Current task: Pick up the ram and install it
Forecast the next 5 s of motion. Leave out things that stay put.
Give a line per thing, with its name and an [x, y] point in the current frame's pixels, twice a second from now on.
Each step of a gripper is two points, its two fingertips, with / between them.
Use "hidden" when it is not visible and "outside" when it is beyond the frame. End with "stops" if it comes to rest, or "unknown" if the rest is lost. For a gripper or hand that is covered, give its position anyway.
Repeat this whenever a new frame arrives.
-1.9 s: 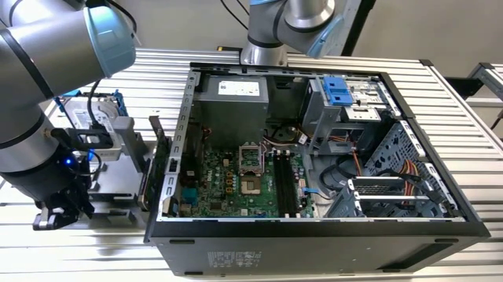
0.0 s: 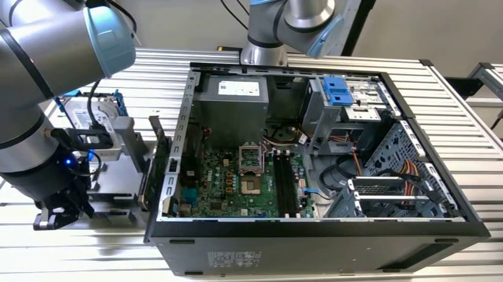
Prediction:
RAM stick: [87, 215] [86, 213] [84, 212] [83, 211] [81, 209] [80, 208] [79, 206] [78, 205] [76, 203] [75, 201] [73, 199]
gripper: [86, 215]/[86, 215] [85, 214]/[85, 214] [83, 212]/[83, 212] [82, 210]/[82, 210] [80, 209]/[80, 209] [79, 207]/[79, 207] [77, 205]/[77, 205] [76, 204]/[76, 204] [74, 202]/[74, 202] [72, 200]/[72, 200] [71, 198]/[71, 198]

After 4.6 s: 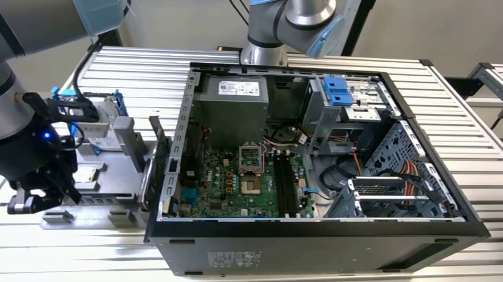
RAM stick: [75, 201] [73, 199] [72, 197] [70, 196] [69, 194] [68, 193] [68, 192] [67, 191] [66, 191] stops
gripper: [72, 200]/[72, 200] [70, 198]/[70, 198] [69, 196]/[69, 196] [67, 194]/[67, 194] [65, 192]/[65, 192] [65, 192]/[65, 192] [64, 191]/[64, 191] [63, 190]/[63, 190] [62, 189]/[62, 189] [60, 187]/[60, 187] [59, 185]/[59, 185]

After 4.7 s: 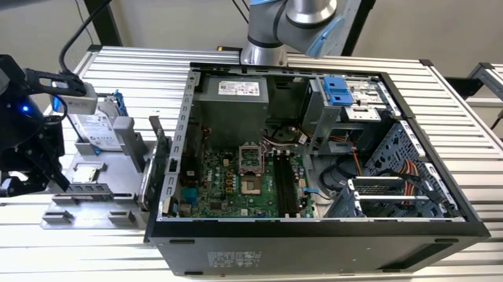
RAM stick: [64, 189] [63, 187] [62, 186] [61, 184] [59, 183] [58, 181] [57, 180] [56, 178] [54, 176] [52, 175] [50, 173]
gripper: [60, 186]/[60, 186] [58, 185]/[58, 185] [57, 184]/[57, 184] [56, 182]/[56, 182] [55, 181]/[55, 181] [53, 179]/[53, 179] [52, 177]/[52, 177] [50, 176]/[50, 176] [48, 174]/[48, 174] [46, 172]/[46, 172] [45, 170]/[45, 170]

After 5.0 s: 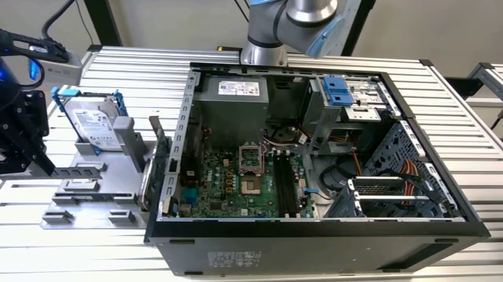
RAM stick: [50, 173] [49, 172] [47, 170] [45, 168] [43, 166] [42, 165] [41, 164] [40, 163] [39, 162] [36, 160] [33, 156]
gripper: [45, 170]/[45, 170] [43, 168]/[43, 168] [42, 167]/[42, 167] [40, 165]/[40, 165] [38, 163]/[38, 163] [37, 162]/[37, 162] [36, 161]/[36, 161] [35, 160]/[35, 160] [35, 159]/[35, 159] [32, 156]/[32, 156] [29, 153]/[29, 153]

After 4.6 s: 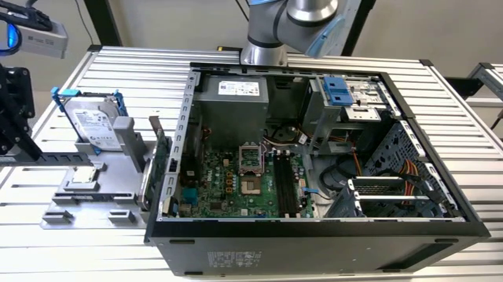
RAM stick: [35, 159] [32, 156] [29, 152] [26, 148] [23, 144] [19, 141] [16, 137] [18, 137] [19, 137] [21, 136] [27, 136]
gripper: [31, 155]/[31, 155] [28, 152]/[28, 152] [25, 148]/[25, 148] [22, 144]/[22, 144] [18, 140]/[18, 140] [14, 135]/[14, 135] [11, 132]/[11, 132] [11, 131]/[11, 131] [11, 131]/[11, 131] [15, 131]/[15, 131] [21, 132]/[21, 132]

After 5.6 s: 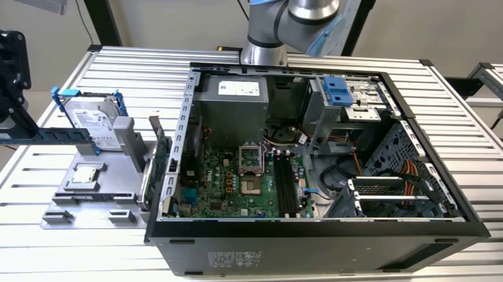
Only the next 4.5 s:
RAM stick: [33, 136] [38, 136] [41, 136] [40, 135] [39, 134] [41, 134] [44, 134] [48, 134] [54, 134] [59, 134]
gripper: [28, 132]/[28, 132] [34, 132]/[34, 132] [36, 132]/[36, 132] [36, 132]/[36, 132] [35, 129]/[35, 129] [34, 129]/[34, 129] [38, 129]/[38, 129] [45, 129]/[45, 129] [52, 129]/[52, 129] [58, 129]/[58, 129]

